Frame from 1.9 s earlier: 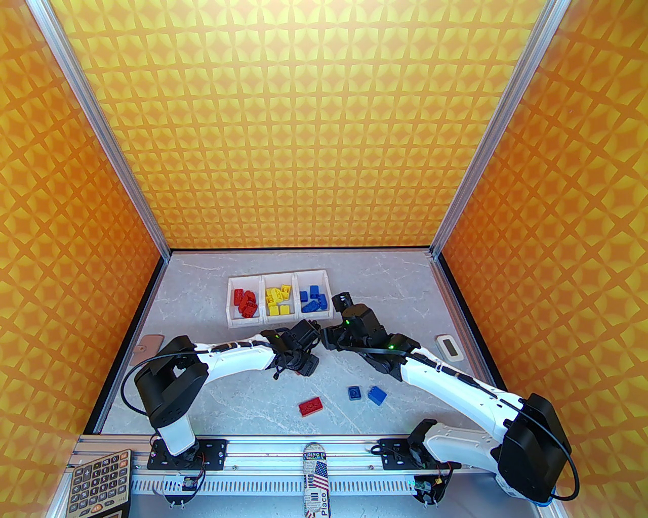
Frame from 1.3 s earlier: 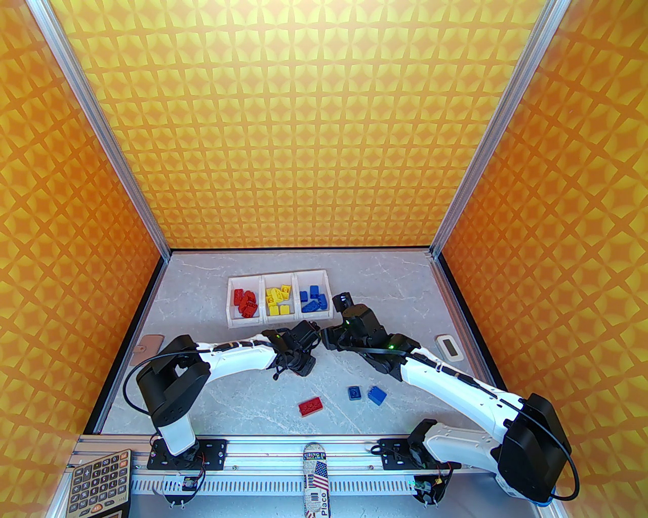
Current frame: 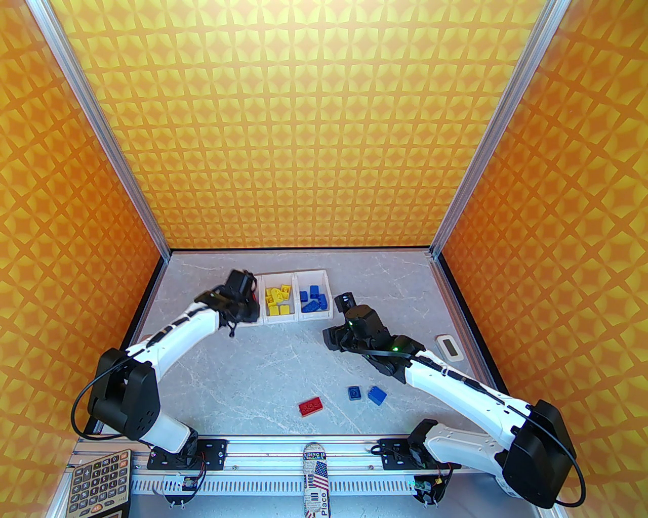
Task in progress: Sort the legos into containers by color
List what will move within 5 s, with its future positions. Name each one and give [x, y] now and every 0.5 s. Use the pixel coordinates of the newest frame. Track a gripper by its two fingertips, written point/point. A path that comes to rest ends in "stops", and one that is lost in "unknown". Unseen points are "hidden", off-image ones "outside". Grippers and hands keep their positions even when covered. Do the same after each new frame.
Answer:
left gripper: [247, 292]/[255, 296] [238, 281]/[248, 285] [240, 288]/[253, 292] [231, 302]/[245, 308] [231, 318]/[245, 325] [234, 325]/[248, 333] stops
right gripper: [344, 337]/[359, 330] [347, 341]/[362, 334] [347, 341]/[362, 334] [345, 343]/[360, 336] [347, 359]/[362, 351] [349, 375]/[363, 368] [347, 385]/[363, 380] [347, 393]/[362, 390] [347, 386]/[359, 384] [340, 351]/[352, 346] [323, 302]/[333, 297]

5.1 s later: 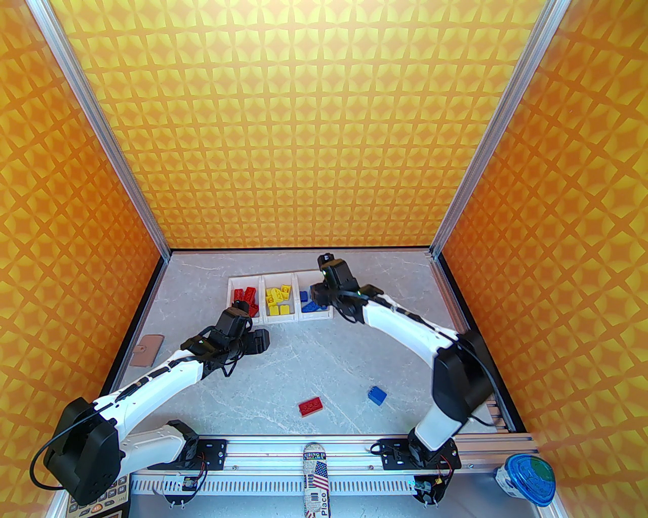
left gripper: [233, 330]/[247, 338] [234, 331]/[248, 339] [244, 342]/[258, 351] [268, 358]/[280, 370] [320, 368]/[329, 382] [371, 378]/[377, 395] [372, 386]/[383, 402] [373, 389]/[382, 401] [366, 382]/[375, 393] [347, 348]/[356, 357] [326, 312]/[336, 319]
right gripper: [320, 295]/[330, 290] [309, 296]/[321, 290] [324, 309]/[337, 302] [348, 328]/[362, 322] [371, 327]/[385, 322] [393, 326]/[407, 323] stops

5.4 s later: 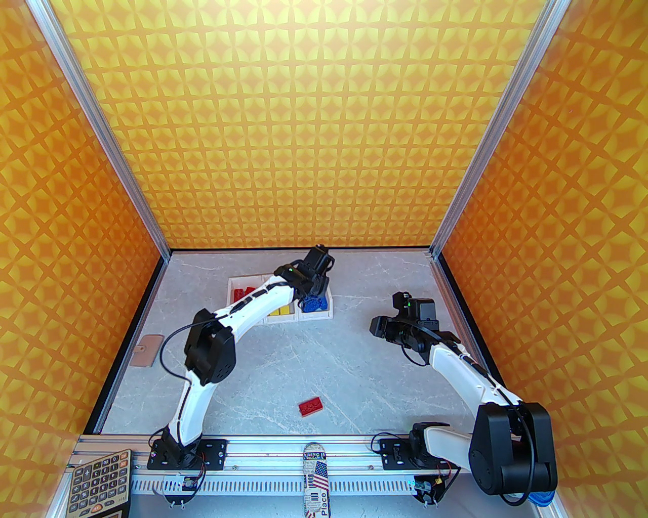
left gripper: [309, 280]/[319, 286] [303, 279]/[318, 285] [293, 287]/[308, 294] [279, 303]/[293, 311] [256, 321]/[270, 329] [250, 327]/[265, 334] [247, 329]/[262, 336] stops
right gripper: [395, 328]/[409, 325] [395, 328]/[409, 325] [391, 329]/[405, 326] [384, 331]/[398, 327] [358, 357]/[373, 351] [329, 390]/[341, 379] [305, 407]/[316, 394] [299, 414]/[307, 398] [300, 415]/[308, 399] [295, 417]/[302, 401] [292, 418]/[298, 403]

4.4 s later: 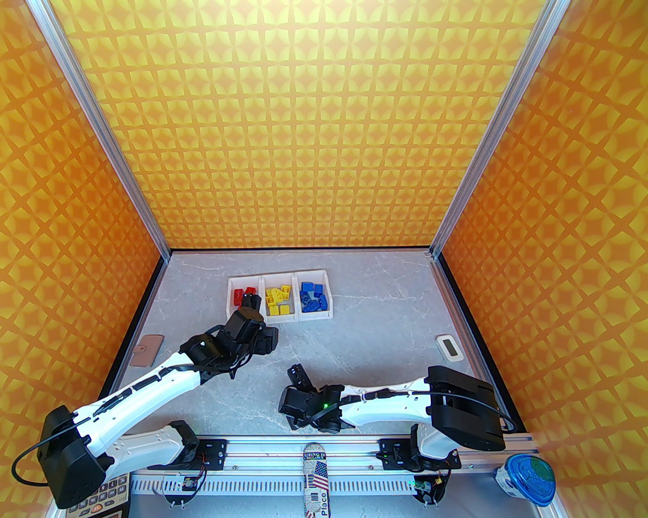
left gripper: [245, 330]/[260, 337] [243, 331]/[258, 338] [243, 331]/[258, 338] [239, 331]/[255, 337] [228, 333]/[244, 339] [217, 338]/[233, 343] [212, 341]/[228, 345] [212, 341]/[228, 345] [215, 340]/[231, 344] [222, 329]/[238, 334] [211, 303]/[227, 306]
right gripper: [296, 417]/[303, 401] [292, 419]/[298, 403] [293, 416]/[299, 403] [292, 397]/[299, 387] [284, 344]/[293, 336] [262, 310]/[271, 303] [245, 295]/[255, 289] [245, 292]/[256, 285] [256, 292]/[270, 284] [281, 291]/[294, 283] [350, 294]/[365, 291]

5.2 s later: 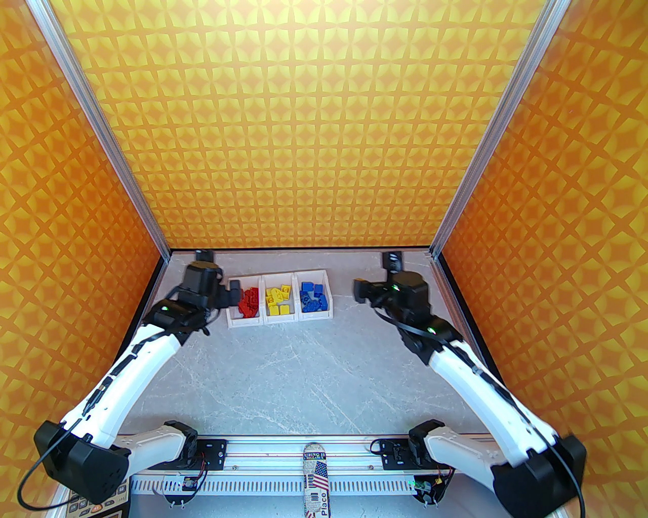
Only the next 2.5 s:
left gripper: [206, 292]/[222, 294] [170, 314]/[184, 312] [173, 322]/[187, 320] [177, 326]/[193, 324] [188, 329]/[205, 330] [182, 323]/[198, 322]
right gripper: [379, 295]/[395, 294] [403, 306]/[418, 309] [401, 315]/[416, 318] [402, 319]/[417, 322] [392, 325]/[408, 326] [391, 322]/[407, 322]

